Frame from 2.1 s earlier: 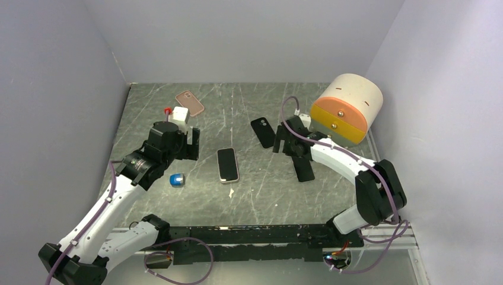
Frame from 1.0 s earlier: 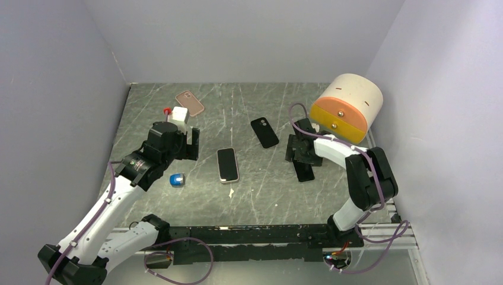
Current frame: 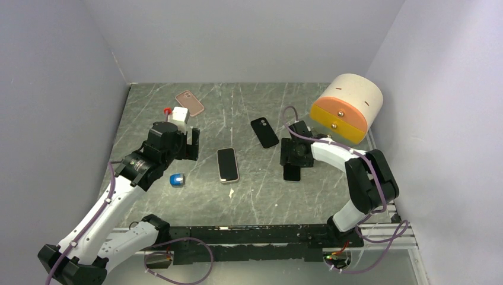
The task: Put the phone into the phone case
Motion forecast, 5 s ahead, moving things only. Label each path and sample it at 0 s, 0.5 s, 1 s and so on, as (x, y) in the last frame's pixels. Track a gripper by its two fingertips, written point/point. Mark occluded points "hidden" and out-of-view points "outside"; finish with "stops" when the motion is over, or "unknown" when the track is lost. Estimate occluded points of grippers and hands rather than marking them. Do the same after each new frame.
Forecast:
black phone: (292, 164) (291, 163) (291, 165) (291, 170) (290, 169) (292, 171) (292, 170) (291, 169) (289, 169) (283, 170) (270, 170)
black phone case: (265, 132) (265, 132) (265, 132) (265, 132) (265, 132) (265, 133) (263, 138) (262, 145) (259, 169) (258, 174) (258, 175)
robot's left gripper: (172, 141)/(197, 145) (173, 141)/(197, 145) (189, 146)/(211, 145) (220, 134)/(233, 129) (244, 125)/(250, 122) (252, 128)/(258, 125) (256, 131)/(257, 131) (252, 140)/(252, 140) (249, 164)/(249, 164) (247, 170)/(253, 168) (224, 151)/(234, 144)
robot's right gripper: (282, 164)/(301, 166) (282, 164)/(299, 166) (282, 165)/(299, 166) (283, 171)/(300, 173) (283, 169)/(300, 171) (284, 171)/(301, 173) (284, 169)/(301, 171) (283, 168)/(300, 170) (281, 167)/(297, 170) (276, 168)/(292, 172) (262, 169)/(277, 172)

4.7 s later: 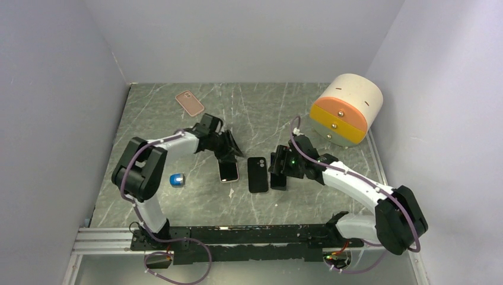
black phone: (278, 171) (262, 169) (259, 166) (258, 168) (259, 172) (260, 174) stops
robot's left gripper: (237, 161)/(244, 156) (211, 143)/(225, 133) (195, 146)/(213, 140) (192, 145)/(210, 139) stops
robot's right gripper: (270, 170)/(286, 173) (255, 168)/(271, 171) (251, 165)/(267, 167) (251, 169)/(267, 170) (252, 172)/(268, 172) (252, 174)/(269, 173) (253, 174)/(270, 174) (252, 174)/(271, 173) (251, 174)/(273, 173) (251, 177)/(272, 176) (253, 178)/(271, 177)

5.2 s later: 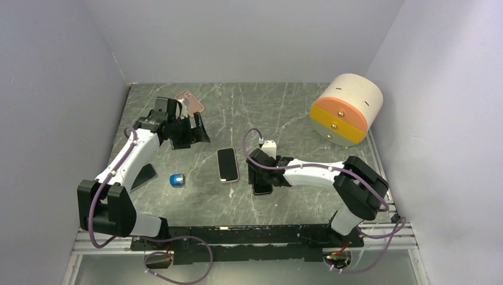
robot's left gripper: (191, 146)/(209, 140) (191, 146)/(209, 140) (191, 146)/(209, 140) (191, 146)/(209, 140) (198, 149)/(213, 143) (231, 159)/(241, 155) (245, 171)/(252, 169) (250, 177)/(254, 176) (250, 181)/(254, 180) stops

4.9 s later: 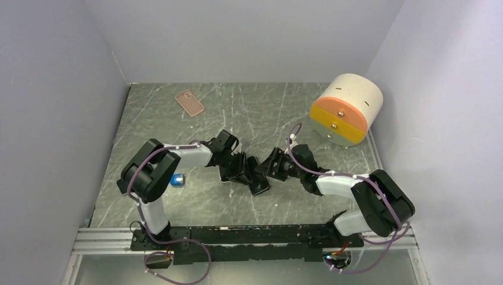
black phone: (256, 176) (255, 176) (253, 177) (253, 177) (253, 178) (253, 173) (249, 155) (245, 150) stops
black phone case: (256, 176) (255, 176) (253, 177) (253, 177) (253, 178) (253, 173) (249, 155) (245, 150) stops
robot's left gripper: (248, 184)/(253, 182) (246, 185)/(251, 184) (245, 187)/(250, 186) (245, 190)/(250, 189) (244, 189)/(251, 187) (239, 162)/(253, 158) (223, 141)/(233, 133) (230, 133)/(231, 127) (231, 131)/(231, 130) (230, 134)/(231, 132) (229, 135)/(231, 130)
robot's right gripper: (255, 169)/(264, 173) (254, 171)/(262, 174) (252, 171)/(259, 174) (249, 176)/(254, 178) (254, 179)/(256, 179) (257, 174)/(259, 174) (257, 159)/(258, 158) (252, 154)/(252, 154) stops

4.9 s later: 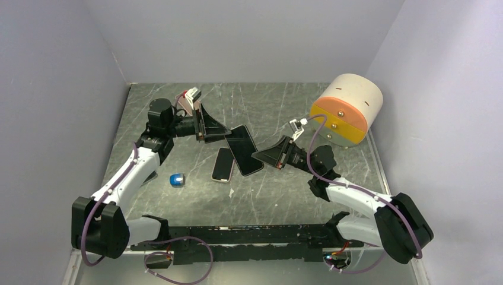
robot's left gripper: (229, 136)/(231, 131) (230, 135)/(230, 133) (229, 136)/(229, 135) (229, 138)/(230, 133) (240, 141)/(240, 139) (240, 141)/(240, 141) (237, 148)/(237, 148) (237, 155)/(237, 155) (237, 155)/(237, 156) (237, 155)/(237, 155) (238, 149)/(238, 150)
robot's right gripper: (252, 154)/(252, 153) (252, 151)/(252, 151) (252, 152)/(252, 152) (253, 148)/(253, 148) (251, 145)/(251, 145) (249, 146)/(250, 146) (247, 149)/(248, 147) (248, 140)/(249, 138) (247, 137)/(247, 137) (248, 138)/(249, 138) (247, 148)/(249, 146)

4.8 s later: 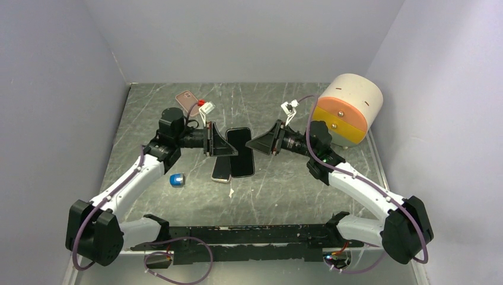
black phone: (240, 152) (239, 147) (237, 147) (241, 141) (244, 135) (245, 135) (245, 139) (243, 148) (240, 152) stops
black phone case: (240, 152) (239, 147) (237, 147) (241, 141) (244, 135) (245, 135) (245, 139) (243, 148) (240, 152) stops
robot's left gripper: (238, 152)/(238, 152) (237, 146)/(237, 146) (235, 147)/(236, 147) (233, 144)/(236, 145) (235, 149)/(239, 148) (239, 149)/(240, 149) (237, 150)/(240, 149) (227, 137)/(231, 134) (227, 133)/(230, 131) (227, 134)/(227, 134) (220, 137)/(229, 136)
robot's right gripper: (246, 143)/(249, 141) (246, 154)/(248, 152) (245, 158)/(245, 157) (246, 156)/(246, 156) (248, 147)/(249, 147) (248, 147)/(249, 147) (248, 149)/(249, 148) (248, 159)/(248, 159) (246, 164)/(247, 163) stops

